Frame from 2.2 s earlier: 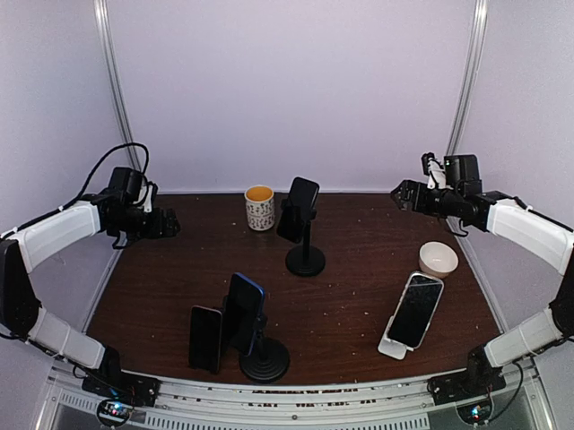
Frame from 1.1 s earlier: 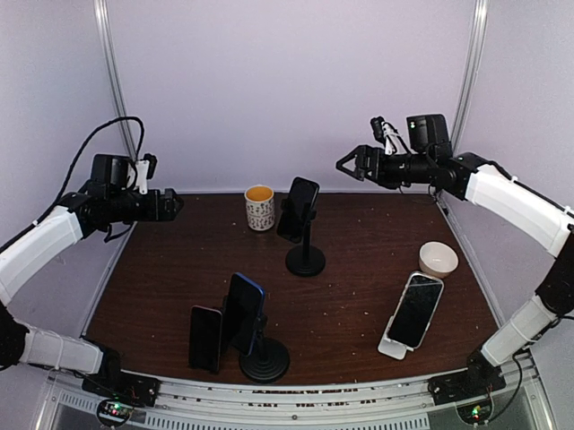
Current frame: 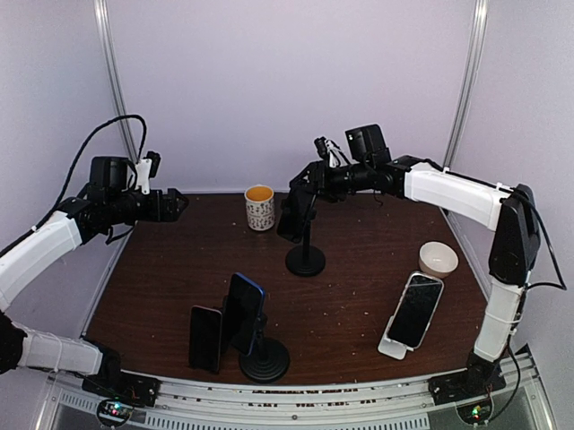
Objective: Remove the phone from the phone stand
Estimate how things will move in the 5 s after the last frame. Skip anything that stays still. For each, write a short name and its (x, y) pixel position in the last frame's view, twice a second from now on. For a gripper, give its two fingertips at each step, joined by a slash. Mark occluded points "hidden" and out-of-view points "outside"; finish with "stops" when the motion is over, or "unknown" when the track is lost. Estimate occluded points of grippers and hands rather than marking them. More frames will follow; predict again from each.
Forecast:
black phone: (298, 210) (298, 210) (294, 213) (290, 217) (289, 224) (291, 237) (291, 240) stops
black pole stand with round base: (304, 238) (304, 238) (298, 243) (292, 249) (289, 255) (290, 263) stops
left gripper: (188, 203)/(188, 199) (188, 204)/(188, 199) (199, 208)/(199, 203) (210, 212)/(209, 208) (227, 218)/(226, 211) (255, 228)/(252, 211) (271, 239)/(266, 223) (274, 241)/(271, 230) (277, 243)/(275, 236) stops
right gripper: (290, 186)/(295, 182) (292, 193)/(297, 187) (289, 197)/(293, 192) (285, 202)/(290, 197) (282, 211)/(287, 206) (281, 225)/(286, 220) (281, 228)/(286, 223) stops

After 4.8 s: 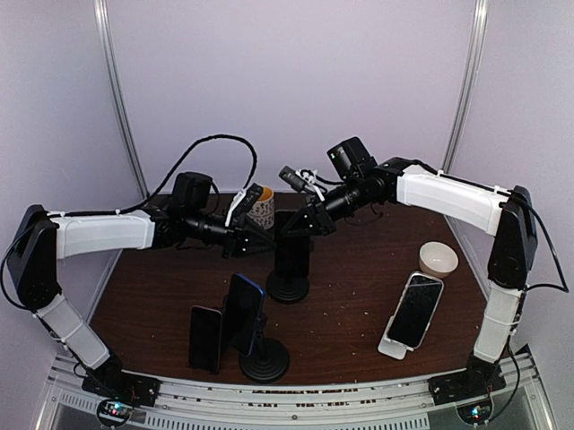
black phone: (292, 244) (290, 244) (289, 244) (285, 249) (271, 247) (276, 229) (284, 212) (290, 212) stops
black pole stand with round base: (289, 266) (286, 265) (287, 266) (283, 270) (275, 263) (269, 259) (258, 253) (219, 234) (179, 218) (167, 217) (162, 217)
left gripper: (278, 246)/(276, 239) (274, 245)/(273, 238) (272, 243)/(271, 238) (271, 242)/(270, 237) (266, 237)/(265, 231) (263, 233)/(262, 228) (255, 227)/(254, 223) (215, 208)/(214, 204) (176, 195)/(174, 191) (162, 193)/(160, 189) (158, 192)/(154, 187)
right gripper: (281, 233)/(286, 228) (279, 233)/(285, 228) (278, 233)/(284, 228) (273, 240)/(279, 234) (260, 236)/(265, 230) (268, 216)/(273, 212) (280, 197)/(285, 193) (286, 196)/(291, 193) (290, 198)/(295, 194) stops

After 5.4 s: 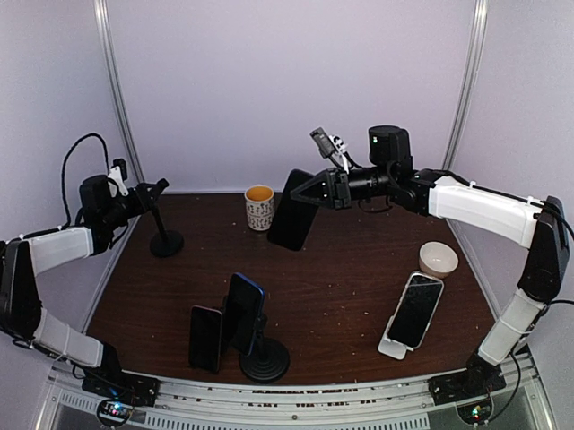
black phone: (293, 211) (290, 204) (286, 197) (281, 192) (274, 196) (268, 197) (262, 201) (256, 207) (228, 213) (184, 232) (151, 264)
left gripper: (159, 191)/(154, 185) (178, 188)/(171, 182) (198, 184)/(193, 178) (227, 186)/(223, 181) (259, 203)/(253, 194) (272, 211)/(264, 197) (275, 213)/(264, 201) (270, 216)/(258, 205) (243, 220)/(232, 211) (199, 234)/(190, 226) (167, 262)/(159, 253)
right gripper: (290, 194)/(295, 191) (288, 187)/(294, 184) (287, 180)/(292, 177) (285, 176)/(290, 173) (280, 181)/(283, 176) (273, 182)/(277, 177) (268, 183)/(272, 178) (264, 185)/(269, 177) (265, 182)/(271, 176) (273, 181)/(276, 177) (280, 182)/(283, 178)

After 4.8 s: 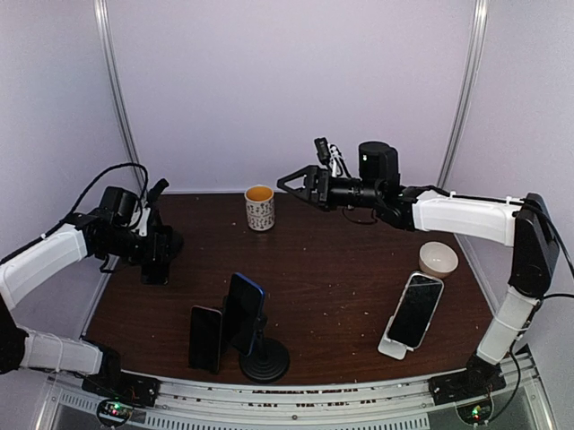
black phone: (158, 254) (148, 275) (147, 283) (144, 282) (145, 285) (147, 288) stops
left gripper: (172, 252)/(166, 244) (164, 273)/(153, 266) (161, 283)/(146, 277) (158, 281)/(140, 277) (157, 285)/(137, 282) (157, 287)/(133, 285) (156, 282)/(132, 280) (149, 266)/(136, 258) (150, 259)/(146, 242) (169, 271)/(166, 257) (195, 310)/(195, 296)
right gripper: (277, 184)/(281, 180) (284, 183)/(287, 179) (292, 185)/(292, 178) (302, 186)/(297, 172) (303, 186)/(299, 171) (303, 187)/(300, 172) (304, 190)/(300, 176) (303, 190)/(300, 181) (300, 188)/(300, 184) stops

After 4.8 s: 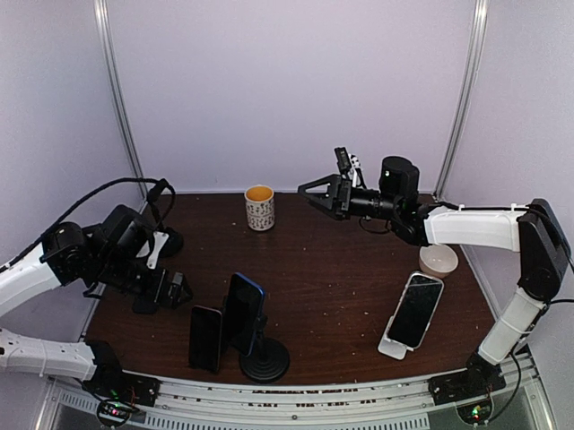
dark phone with pink edge: (205, 338) (205, 338) (205, 338) (205, 338) (205, 331) (205, 312) (206, 284) (211, 256) (215, 243) stops
small black folding stand: (210, 345) (210, 345) (210, 345) (210, 345) (210, 337) (210, 317) (211, 290) (214, 262) (218, 249) stops
left gripper: (189, 299)/(187, 286) (205, 326)/(206, 311) (214, 341)/(216, 325) (216, 344)/(218, 330) (216, 335)/(217, 325) (215, 313)/(216, 304) (216, 282)/(216, 273) (222, 252)/(219, 244) (228, 238)/(223, 231) (230, 235)/(224, 228) (230, 234)/(224, 227)

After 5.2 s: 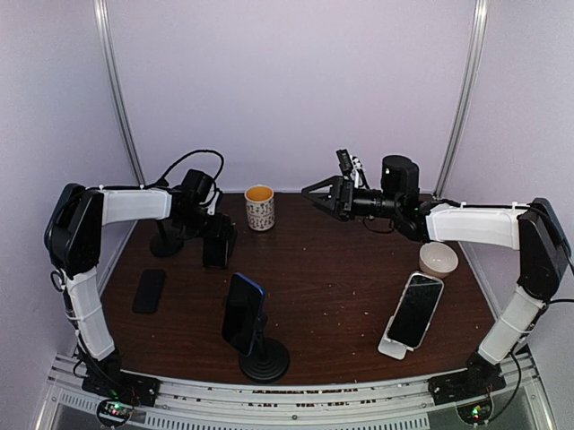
dark phone with pink edge: (216, 240) (212, 228) (205, 245) (206, 290) (211, 298) (215, 293) (215, 294) (214, 300) stops
left gripper: (230, 233)/(224, 226) (225, 220)/(221, 212) (219, 236)/(216, 229) (220, 281)/(216, 273) (224, 290)/(217, 282) (227, 288)/(220, 280) (227, 289)/(221, 279) (225, 294)/(221, 280) (225, 289)/(221, 274) (218, 269)/(216, 256) (212, 261)/(211, 248)
right gripper: (301, 193)/(302, 189) (301, 192)/(302, 188) (301, 192)/(302, 188) (302, 192)/(302, 188) (302, 191)/(303, 187) (303, 191)/(304, 187) (304, 196)/(306, 192) (306, 203)/(308, 199) (313, 206)/(316, 202) (314, 217)/(316, 213) (301, 236)/(303, 232)

